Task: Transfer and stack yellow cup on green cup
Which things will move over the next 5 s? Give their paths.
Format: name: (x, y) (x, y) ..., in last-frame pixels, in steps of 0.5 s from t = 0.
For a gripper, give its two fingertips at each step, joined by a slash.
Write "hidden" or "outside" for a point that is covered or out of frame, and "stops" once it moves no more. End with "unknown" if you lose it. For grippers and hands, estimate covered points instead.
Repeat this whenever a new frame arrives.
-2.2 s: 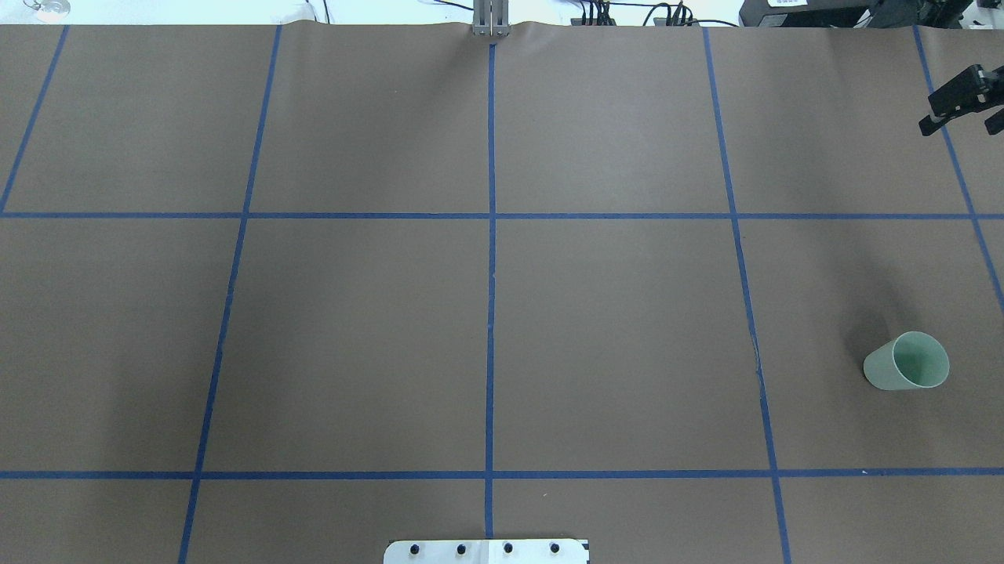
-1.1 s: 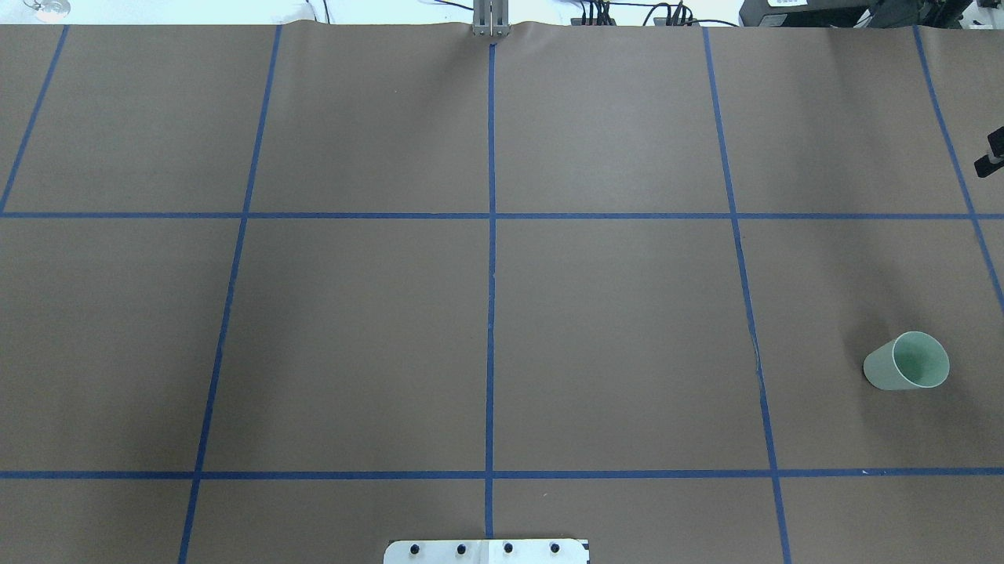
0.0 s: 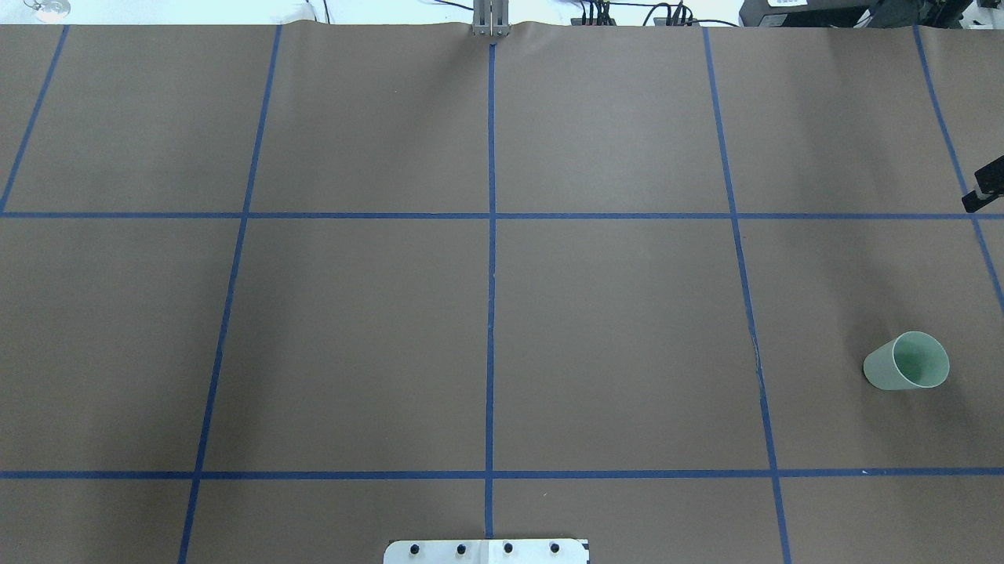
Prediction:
robot's right gripper: (970, 206)/outside (954, 213)/outside (931, 222)/(990, 222) (914, 231)/(972, 228) (889, 245)/(945, 238) (881, 238)/(938, 230) (881, 239)/(939, 230) (882, 242)/(939, 233) (877, 245)/(934, 236) (871, 246)/(928, 236) (868, 247)/(924, 237)

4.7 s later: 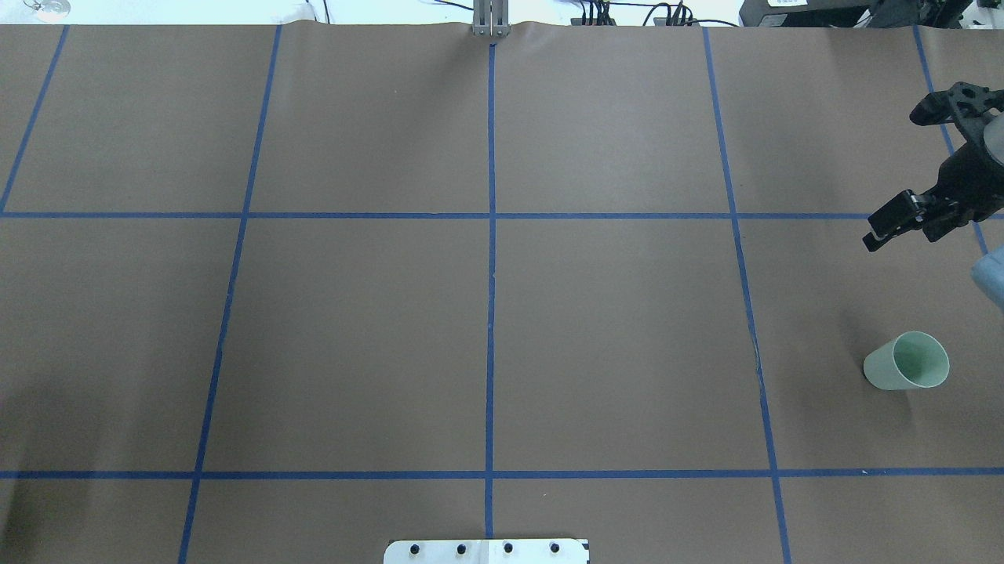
robot's right gripper: (870, 246)/(926, 237) (867, 246)/(923, 237) (865, 247)/(921, 237) (863, 249)/(919, 238) (860, 250)/(915, 239) (855, 255)/(909, 244) (852, 257)/(906, 247) (843, 254)/(899, 251) (835, 251)/(891, 249) (823, 235)/(878, 231) (811, 211)/(868, 204)

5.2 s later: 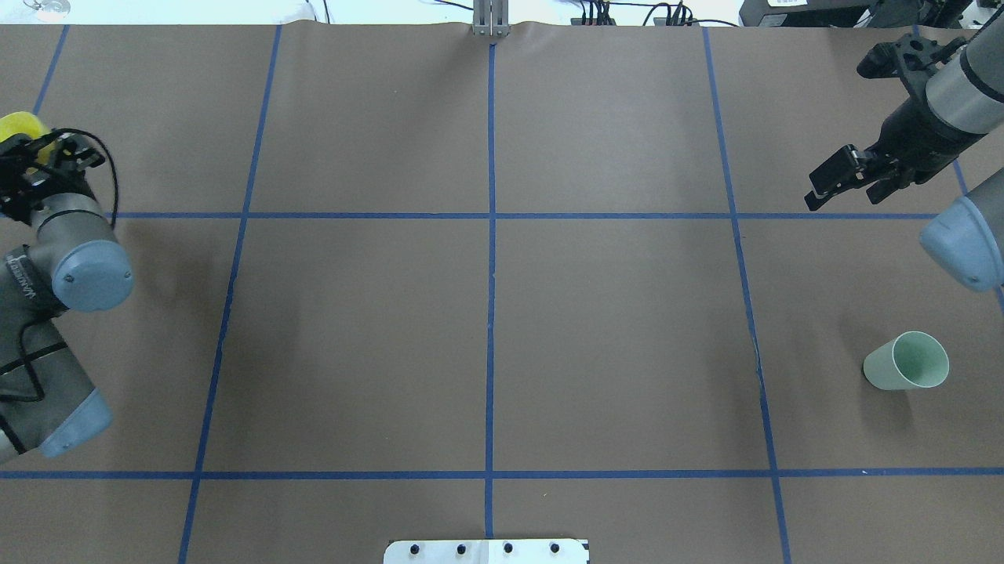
yellow cup: (25, 138) (278, 125) (397, 173) (501, 227) (539, 246) (542, 248) (545, 254) (547, 257) (547, 257) (570, 242) (616, 211)
robot's left gripper: (31, 157)/(72, 133) (259, 129)/(304, 127) (445, 177)/(483, 197) (508, 227)/(535, 260) (532, 238)/(557, 274) (532, 240)/(558, 276) (535, 249)/(560, 286) (537, 251)/(562, 287) (537, 251)/(562, 288) (537, 251)/(563, 288) (529, 242)/(563, 289)
robot's right gripper: (810, 205)/(867, 198) (789, 185)/(845, 177) (762, 174)/(815, 165) (724, 182)/(776, 172) (648, 194)/(701, 188) (594, 210)/(650, 208) (561, 233)/(619, 231) (555, 248)/(606, 246) (555, 256)/(595, 254) (564, 260)/(576, 259) (573, 262)/(576, 262)

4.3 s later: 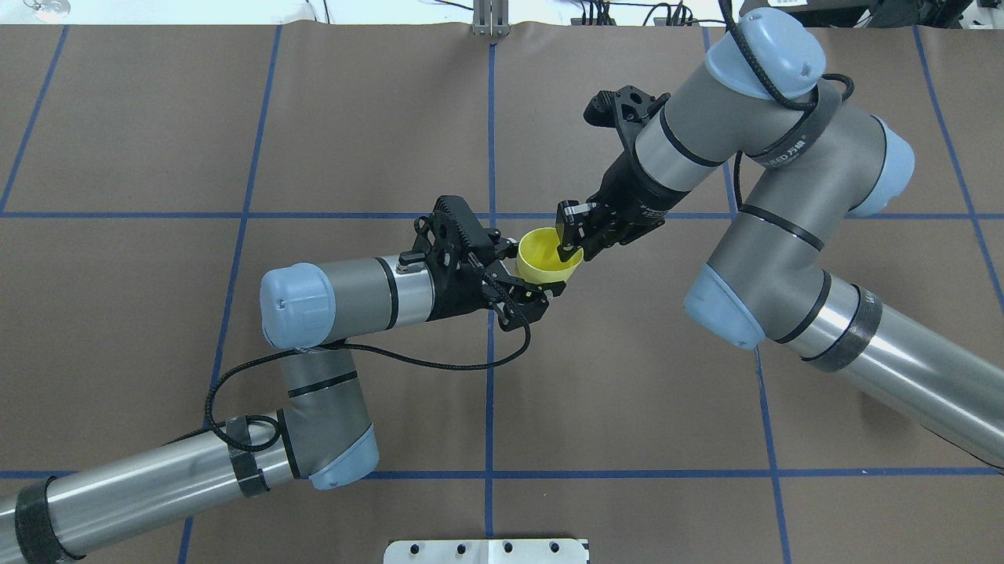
yellow cup: (547, 257) (594, 226) (640, 195) (686, 164) (848, 225) (922, 303) (945, 341) (947, 351) (932, 355) (918, 357) (918, 357)
robot's left gripper: (537, 252)/(562, 288) (537, 248)/(564, 286) (525, 243)/(560, 291) (518, 243)/(554, 290) (489, 234)/(528, 274) (483, 235)/(523, 274) (484, 240)/(524, 276) (487, 242)/(528, 279) (489, 243)/(529, 280) (476, 226)/(519, 260) (383, 160)/(432, 172)
robot's right gripper: (559, 258)/(585, 257) (567, 262)/(572, 262) (590, 246)/(593, 246) (707, 175)/(709, 175) (887, 236)/(890, 237) (966, 321)/(968, 322) (980, 354)/(983, 355) (983, 360)/(985, 361) (977, 360)/(989, 363) (963, 329)/outside (936, 234)/(1000, 246)

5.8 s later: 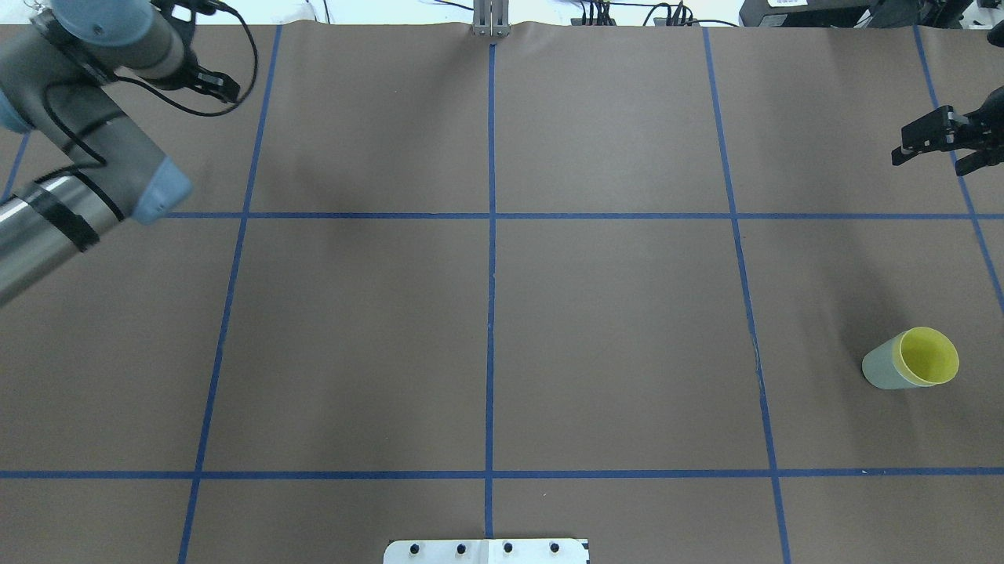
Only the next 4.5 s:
robot's left gripper: (172, 82)/(229, 101) (6, 51)/(62, 69) outside outside outside outside outside stops
robot's right gripper: (896, 160)/(957, 169) (918, 114)/(981, 121) (948, 95)/outside (978, 114)/outside (994, 132)/outside (978, 137)/outside (964, 140)/outside (949, 141)/outside (928, 144)/(990, 147) (915, 149)/(975, 150)

